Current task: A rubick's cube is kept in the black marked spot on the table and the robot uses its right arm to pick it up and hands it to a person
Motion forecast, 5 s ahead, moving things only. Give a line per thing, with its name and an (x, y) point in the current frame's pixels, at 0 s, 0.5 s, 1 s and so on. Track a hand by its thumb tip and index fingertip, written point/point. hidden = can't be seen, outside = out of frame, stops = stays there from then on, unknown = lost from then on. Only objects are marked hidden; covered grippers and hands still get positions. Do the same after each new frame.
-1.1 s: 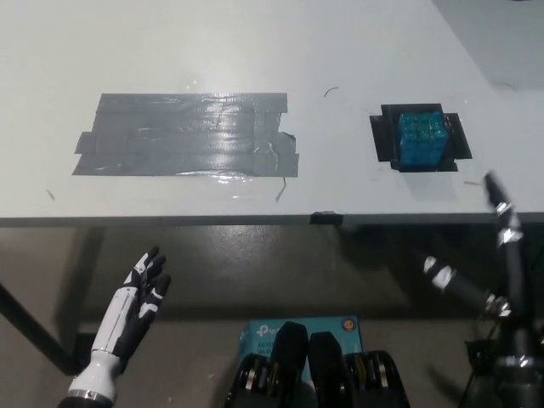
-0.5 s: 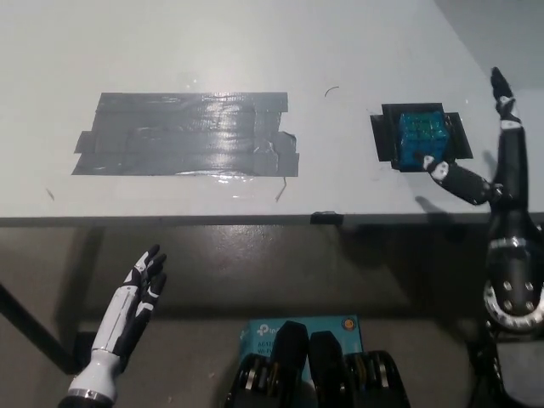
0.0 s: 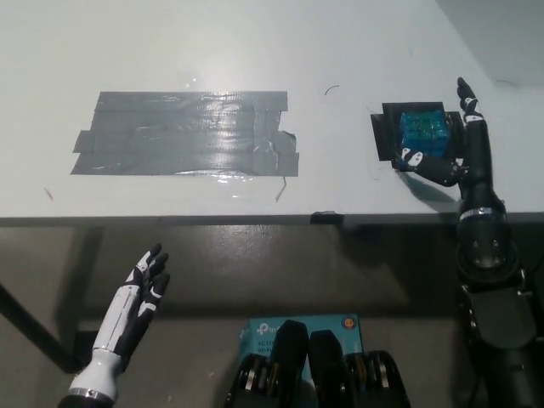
blue Rubik's cube: (423, 138) (423, 138) (423, 138) (419, 136) (416, 133) (409, 125) (407, 120) (409, 117) (416, 102) (417, 50) (428, 18)
left robot hand: (167, 275)/(160, 245) (170, 275)/(161, 244) (171, 275)/(162, 244) (169, 273)/(162, 242) (166, 268)/(162, 237) (164, 262)/(163, 232) (164, 258)/(163, 227) (164, 252)/(164, 221) stops
right robot hand: (394, 152)/(460, 78) (385, 150)/(450, 87) (382, 143)/(445, 94) (381, 140)/(440, 96) (382, 133)/(438, 91) (382, 124)/(429, 87) (384, 120)/(423, 88) (388, 121)/(421, 91) (400, 99)/(428, 65) (398, 49)/(443, 7) (404, 9)/(468, 0)

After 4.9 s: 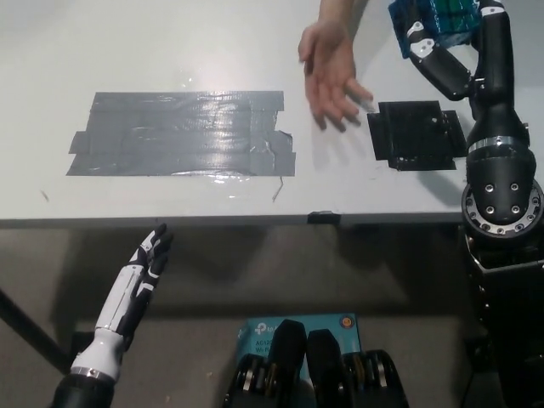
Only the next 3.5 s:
blue Rubik's cube: (434, 19) (405, 15) (357, 59) (336, 79) (318, 82) hidden hidden hidden
left robot hand: (165, 253)/(164, 224) (171, 255)/(165, 224) (173, 256)/(166, 224) (174, 256)/(167, 223) (174, 256)/(167, 223) (175, 257)/(167, 224) (179, 259)/(167, 227) (181, 261)/(167, 228)
right robot hand: (411, 8)/(476, 0) (380, 10)/(438, 0) (336, 58)/(375, 13) (318, 85)/(342, 51) (305, 90)/(332, 43) (318, 74)/(361, 20) (358, 175)/(408, 121) (398, 226)/(453, 161)
human hand: (303, 59)/(323, 128) (293, 81)/(314, 135) (285, 63)/(307, 114) (331, 60)/(313, 114) (315, 67)/(278, 115) outside outside outside

